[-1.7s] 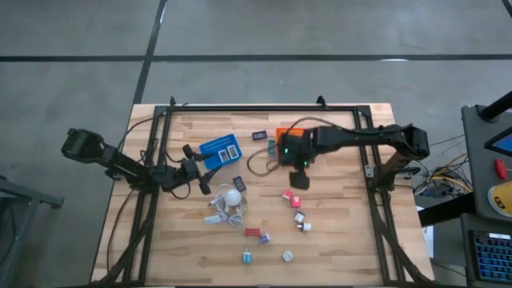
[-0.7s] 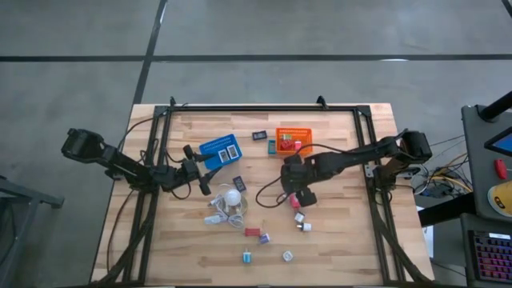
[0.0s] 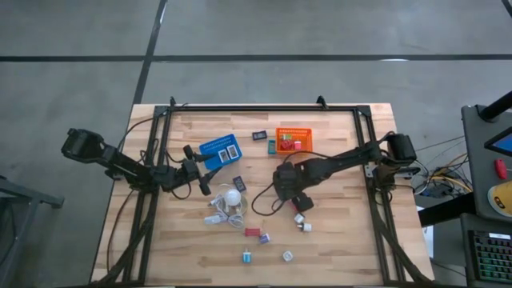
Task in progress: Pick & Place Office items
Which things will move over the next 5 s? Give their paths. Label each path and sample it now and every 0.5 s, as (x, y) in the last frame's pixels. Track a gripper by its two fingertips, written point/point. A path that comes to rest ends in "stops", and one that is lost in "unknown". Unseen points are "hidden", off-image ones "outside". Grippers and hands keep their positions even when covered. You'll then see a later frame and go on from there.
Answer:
robot's right gripper: (290, 198)/(284, 187) (289, 200)/(284, 191) (288, 200)/(285, 195) (280, 187)/(277, 182) (290, 148)/(289, 142) (300, 147)/(300, 142) (300, 151)/(300, 142) (296, 144)/(297, 133) (278, 138)/(278, 127) (265, 141)/(263, 131) (260, 140)/(258, 129)

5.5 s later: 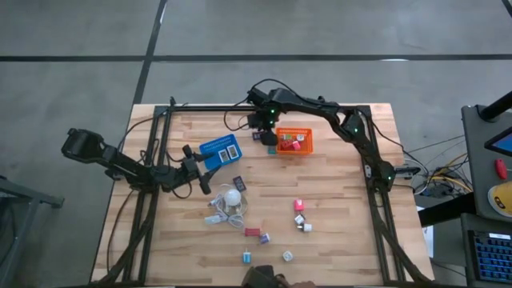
robot's right gripper: (260, 142)/(258, 132) (252, 140)/(252, 139) (274, 169)/(274, 169) (293, 203)/(293, 203) (298, 210)/(297, 206) (300, 212)/(299, 200) (301, 212)/(299, 199) (298, 207)/(298, 199) (294, 201)/(294, 193) (281, 179)/(282, 171) (286, 144)/(288, 137)

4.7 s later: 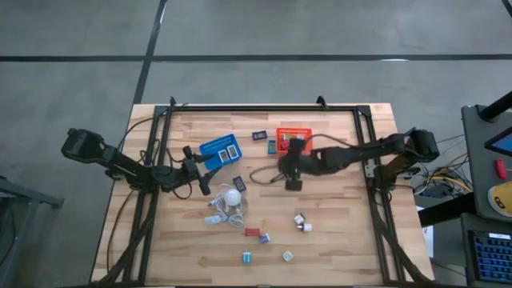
robot's right gripper: (281, 166)/(282, 158) (290, 136)/(292, 129) (296, 139)/(299, 133) (300, 145)/(302, 139) (301, 145)/(304, 138) (300, 146)/(304, 136) (298, 149)/(302, 137) (301, 181)/(300, 168) (302, 213)/(299, 200) (303, 222)/(300, 209) (303, 226)/(299, 214)

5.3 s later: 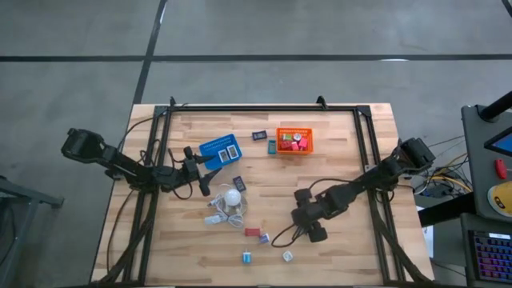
white cube charger: hidden hidden (280, 219) (272, 217) (269, 202) (270, 160) (283, 135) (286, 133) (285, 134) hidden hidden
robot's right gripper: (300, 226)/(297, 216) (297, 222)/(295, 217) (279, 223)/(277, 217) (272, 221)/(269, 215) (271, 209)/(268, 203) (267, 160)/(269, 155) (279, 131)/(282, 127) (285, 136)/(288, 132) (283, 137)/(286, 132) (282, 137)/(288, 129) (275, 135)/(280, 126)

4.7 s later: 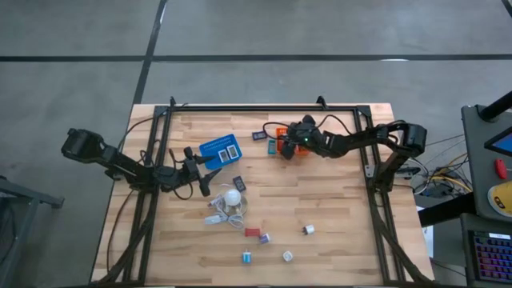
robot's right gripper: (280, 135)/(286, 127) (272, 142)/(275, 133) (278, 175)/(277, 164) (297, 207)/(294, 197) (309, 221)/(307, 210) (314, 228)/(312, 217) (312, 232)/(310, 221) (309, 240)/(307, 228) (312, 237)/(310, 225) (311, 235)/(309, 225) (309, 233)/(307, 227)

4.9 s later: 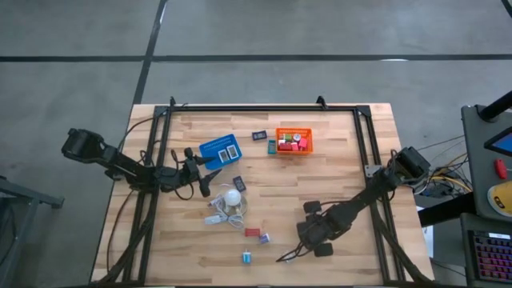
black and white charger: hidden hidden (278, 222) (280, 198) (283, 167) (288, 135) (286, 134) (289, 137) stops
robot's right gripper: (310, 234)/(308, 228) (292, 232)/(290, 226) (275, 227)/(272, 221) (278, 204)/(275, 198) (279, 169)/(278, 163) (284, 137)/(285, 132) (283, 136)/(286, 131) (287, 138)/(289, 133) (289, 140)/(291, 136) (292, 144)/(294, 139) (293, 144)/(295, 140)

